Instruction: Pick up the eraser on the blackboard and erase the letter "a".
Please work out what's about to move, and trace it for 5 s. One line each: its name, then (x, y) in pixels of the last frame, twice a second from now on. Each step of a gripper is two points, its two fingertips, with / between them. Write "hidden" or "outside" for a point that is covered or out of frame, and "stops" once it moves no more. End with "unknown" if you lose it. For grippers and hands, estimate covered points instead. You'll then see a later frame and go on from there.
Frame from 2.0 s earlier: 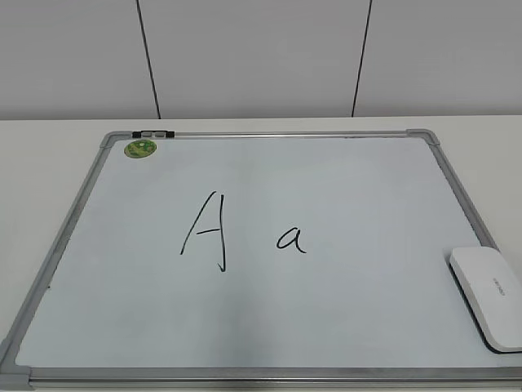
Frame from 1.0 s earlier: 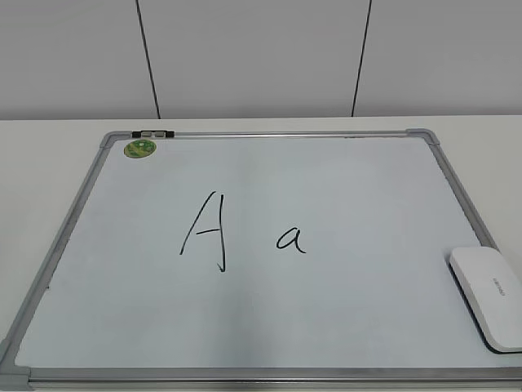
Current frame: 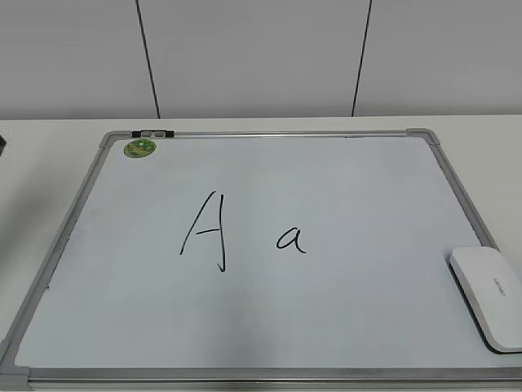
robot's left gripper: outside (28, 210)/(48, 209) (46, 213)/(65, 212) (41, 226)/(59, 225) (46, 227)/(64, 225) (51, 230)/(69, 229) (61, 229)/(63, 229) stops
robot's right gripper: outside outside outside outside outside outside outside outside outside (508, 298)/outside (473, 291)/outside

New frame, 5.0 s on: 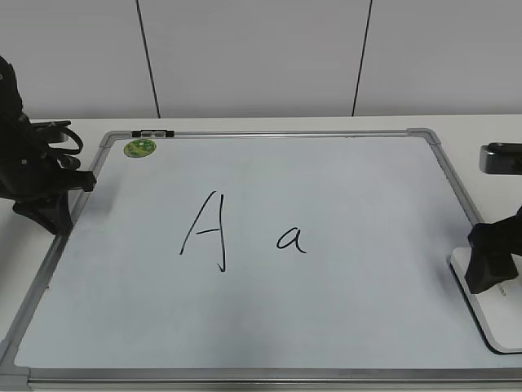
white eraser: (493, 299) (493, 299) (493, 299) (493, 299) (493, 299) (476, 281) (441, 253) (378, 212) (346, 208) (338, 221) (327, 223)
robot's right gripper: (473, 291)/outside (473, 281)/outside (465, 304)/outside (466, 308)/(516, 307) (469, 308)/(515, 307) (449, 294)/(494, 298) (417, 251)/(459, 252) (349, 207)/(387, 201) (322, 211)/(358, 206) (319, 225)/(354, 221) (303, 222)/(337, 215)

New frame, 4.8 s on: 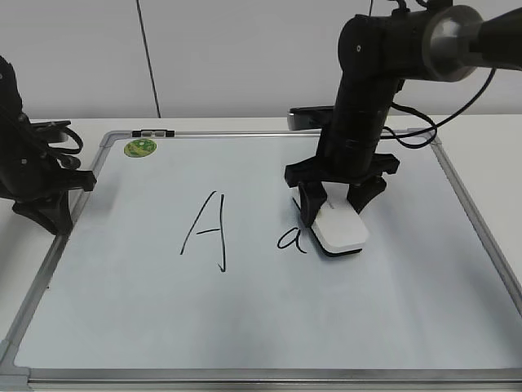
white eraser: (329, 219) (323, 230) (301, 242) (290, 246) (294, 242) (311, 232) (323, 226) (287, 243) (269, 252) (311, 223) (367, 184)
robot's right gripper: (308, 221)/(343, 216) (299, 235)/(333, 228) (281, 246)/(315, 237) (265, 254)/(300, 244) (273, 245)/(308, 240) (294, 235)/(328, 232) (305, 229)/(339, 227) (261, 246)/(296, 243) (245, 255)/(280, 250) (296, 227)/(329, 228) (346, 172)/(383, 169)

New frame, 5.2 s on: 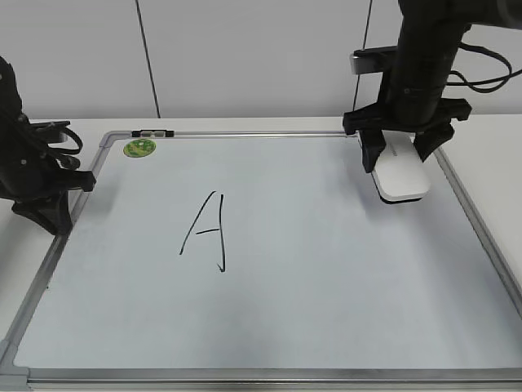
white eraser: (394, 165) (465, 179) (463, 197) (458, 204) (457, 204) (455, 210) stops
robot's left gripper: (60, 231)/(64, 230) (60, 231)/(64, 230) (61, 231)/(65, 230) (61, 231)/(65, 230) (62, 231)/(66, 230) (62, 231)/(66, 230) (62, 231)/(66, 230) (38, 215)/(65, 213) outside/(32, 157) outside outside
robot's right gripper: (372, 167)/(410, 162) (441, 182)/(481, 187) (438, 200)/(476, 204) (436, 205)/(474, 209) (435, 205)/(472, 209) (433, 213)/(470, 217) (430, 202)/(478, 206) (438, 160)/(486, 165) (449, 112)/(491, 118) (457, 62)/(501, 71) outside

